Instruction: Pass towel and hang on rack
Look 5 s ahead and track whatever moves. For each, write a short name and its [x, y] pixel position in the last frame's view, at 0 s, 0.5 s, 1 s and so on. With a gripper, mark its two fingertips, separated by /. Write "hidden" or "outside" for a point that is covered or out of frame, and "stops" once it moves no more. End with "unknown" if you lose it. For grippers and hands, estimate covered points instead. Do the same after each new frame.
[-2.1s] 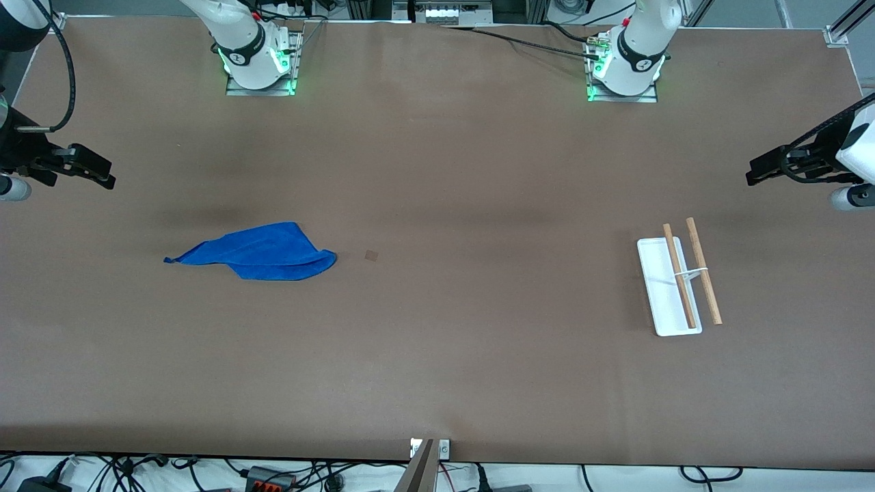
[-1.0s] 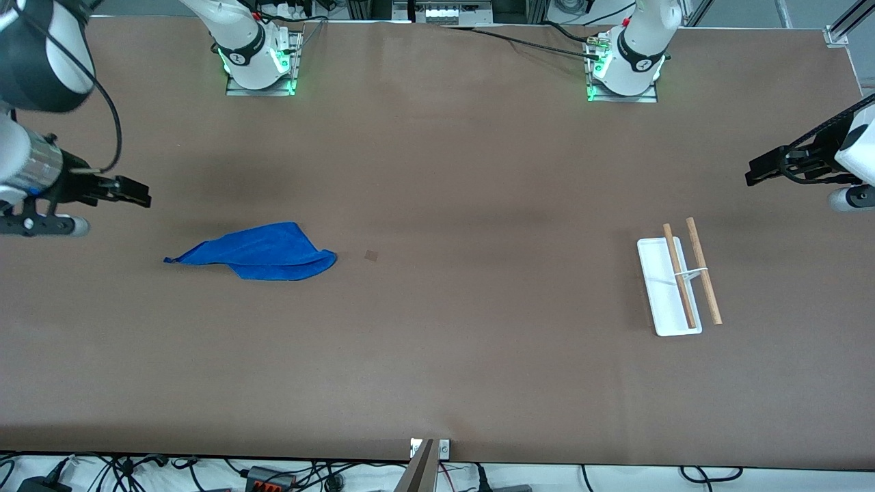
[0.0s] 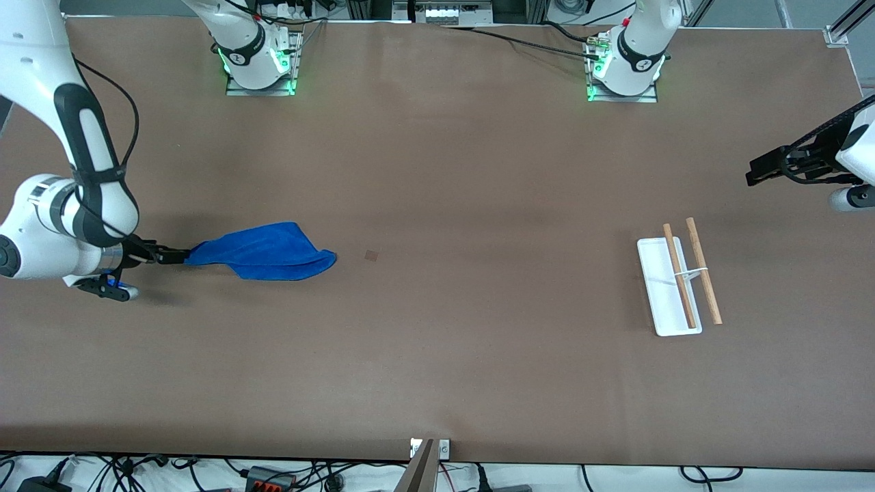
blue towel: [264, 253] [264, 253] [264, 253] [265, 253] [253, 256] [301, 265] [402, 256] [503, 226] [535, 212] stops
robot's left gripper: [749, 180]/[803, 175] [750, 180]/[803, 175] [751, 180]/[804, 175] [755, 181]/[808, 175] [750, 181]/[803, 176] [751, 181]/[804, 176] [750, 183]/[802, 178] [748, 199]/[794, 192] [711, 216]/[747, 237] [645, 218]/[653, 259] [573, 229]/[573, 270]
robot's right gripper: [154, 244]/[185, 253] [171, 251]/[195, 265] [177, 252]/[191, 260] [187, 253]/[188, 253] [171, 245]/[171, 245] [269, 237]/[270, 236] [396, 225]/[397, 224] [508, 177]/[509, 177] [543, 166]/[543, 165] stops

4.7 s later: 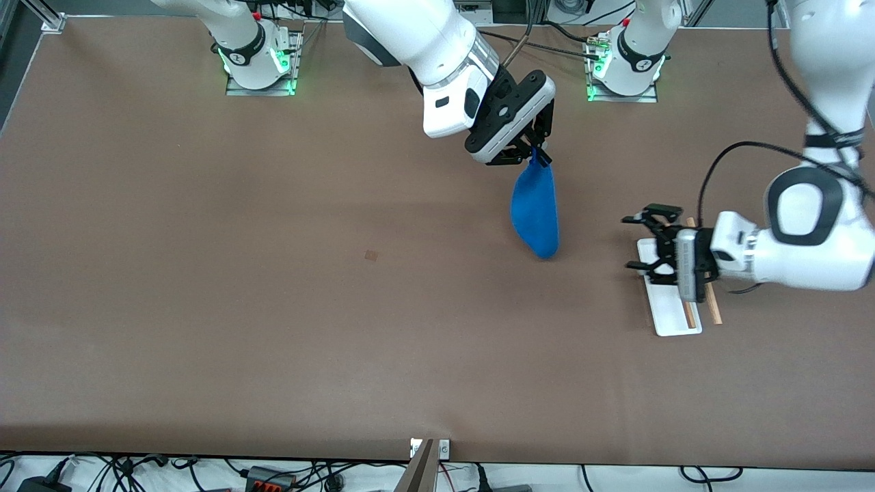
blue towel: [536, 208] [531, 212] [525, 215] [522, 218] [521, 219] [520, 220] [524, 249] [578, 266] [647, 279] [689, 289] [694, 287]
robot's left gripper: [622, 221]/[626, 262] [561, 230]/[561, 271] [544, 243]/[544, 283] [531, 245]/[530, 284] [518, 248]/[516, 275] [514, 261]/[514, 262] [528, 269]/[528, 270] [609, 266]/[609, 267] [695, 265]/[695, 266] [739, 263]/[739, 264] [756, 263]/[757, 264]
robot's right gripper: [545, 164]/[546, 163] [547, 163]/[548, 162] [547, 163]/[548, 162] [547, 163]/[548, 162] [547, 163]/[548, 162] [547, 163]/[548, 162] [522, 187]/[540, 172] [368, 243]/[415, 221] [241, 269]/[292, 261] [124, 273]/[178, 277] [32, 235]/[89, 240]

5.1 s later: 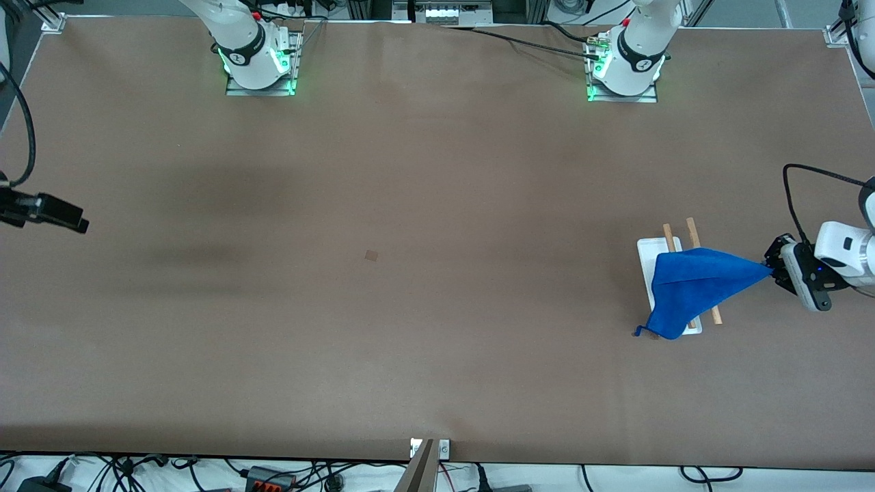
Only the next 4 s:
robot's left gripper: [756, 268]/[756, 269] [742, 269]/[745, 278] [753, 256]/[767, 290] [794, 226]/[811, 267] [799, 195]/[834, 217] [721, 189]/[769, 194] [731, 182]/[782, 185] [724, 172]/[777, 173] [737, 152]/[789, 146]
robot's right gripper: [26, 223]/[83, 229] [43, 205]/[97, 210] [60, 190]/[112, 194] [61, 193]/[113, 197] [60, 193]/[112, 196] [63, 193]/[116, 195] [64, 191]/[117, 193] stops

